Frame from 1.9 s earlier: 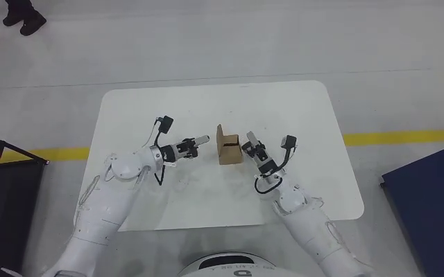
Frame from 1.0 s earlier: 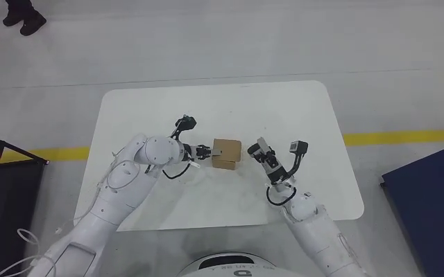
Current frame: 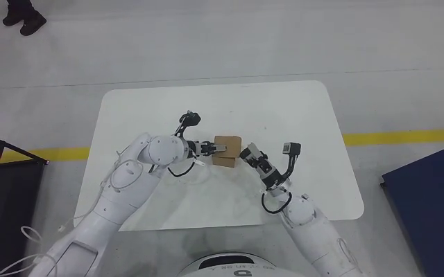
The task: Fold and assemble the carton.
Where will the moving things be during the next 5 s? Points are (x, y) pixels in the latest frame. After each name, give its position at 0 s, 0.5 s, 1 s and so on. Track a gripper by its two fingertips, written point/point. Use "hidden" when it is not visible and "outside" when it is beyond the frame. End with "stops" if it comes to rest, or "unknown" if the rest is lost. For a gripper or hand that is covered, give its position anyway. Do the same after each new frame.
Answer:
brown cardboard carton: (226, 152) (225, 152) (227, 150) (225, 148) (225, 148) (225, 148) (225, 148) (223, 150) (226, 152) (230, 157) (236, 161)
robot's left gripper: (197, 148)/(227, 148) (202, 149)/(231, 149) (203, 150)/(232, 151) (203, 150)/(232, 150) (197, 137)/(223, 131) (200, 130)/(214, 117) (214, 134)/(227, 121) (215, 134)/(228, 122) (212, 134)/(219, 118) (219, 145)/(222, 126) (222, 148)/(225, 130)
robot's right gripper: (251, 145)/(244, 147) (243, 148)/(238, 151) (241, 146)/(237, 148) (241, 143)/(237, 146) (244, 141)/(240, 143) (228, 148)/(239, 143) (219, 151)/(236, 144) (209, 148)/(225, 142) (233, 139)/(246, 137) (241, 151)/(255, 144) (238, 160)/(253, 150)

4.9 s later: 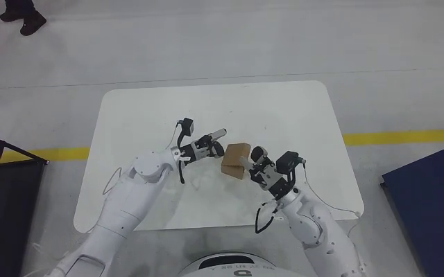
brown cardboard carton: (236, 161) (235, 161) (240, 157) (250, 150) (249, 154) (248, 156) (248, 156) (246, 155) (244, 154) stops
robot's right gripper: (238, 160)/(254, 148) (230, 165)/(243, 154) (230, 158)/(244, 149) (255, 147)/(271, 141) (257, 147)/(278, 139) (252, 155)/(283, 137) (231, 168)/(263, 144) (231, 162)/(260, 142) (239, 151)/(255, 142) (245, 147)/(261, 141) (238, 151)/(259, 143)

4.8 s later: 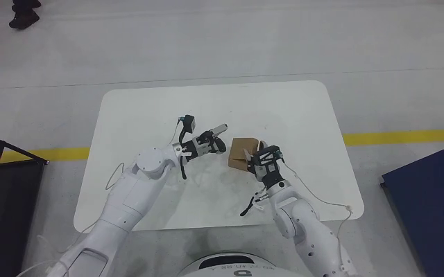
robot's left gripper: (224, 145)/(227, 125) (224, 145)/(227, 125) (224, 145)/(227, 125) (224, 145)/(227, 125) (224, 145)/(227, 125) (224, 145)/(226, 125) (218, 145)/(225, 128) (204, 154)/(229, 145) (209, 156)/(238, 152) stops
robot's right gripper: (240, 151)/(261, 142) (236, 151)/(254, 144) (234, 150)/(246, 144) (236, 151)/(236, 151) (245, 146)/(245, 146) (241, 152)/(252, 148) (243, 179)/(263, 156) (231, 185)/(251, 158) (234, 183)/(254, 157) (250, 155)/(279, 141) (248, 152)/(279, 140)

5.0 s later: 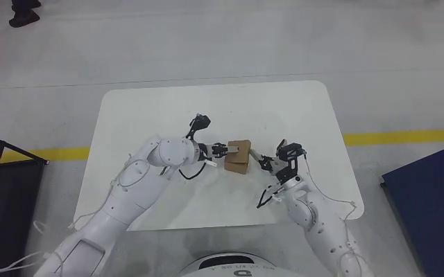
robot's right gripper: (248, 152)/(279, 140) (245, 155)/(275, 141) (247, 155)/(278, 142) (247, 155)/(280, 142) (244, 158)/(278, 142) (251, 156)/(288, 141) (247, 157)/(283, 141) (246, 156)/(281, 140) stops

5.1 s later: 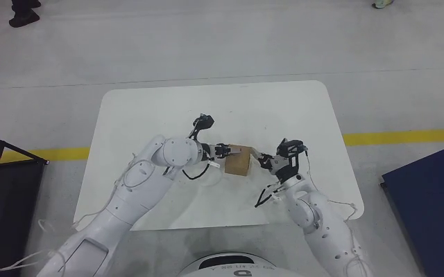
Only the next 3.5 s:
robot's left gripper: (212, 152)/(241, 149) (186, 134)/(203, 120) (179, 138)/(195, 123) stops
robot's right gripper: (248, 149)/(279, 139) (249, 144)/(260, 138) (239, 149)/(239, 148) (239, 149)/(239, 149) (258, 146)/(258, 146) (249, 159)/(249, 158) (263, 146)/(280, 142) (259, 151)/(288, 143)

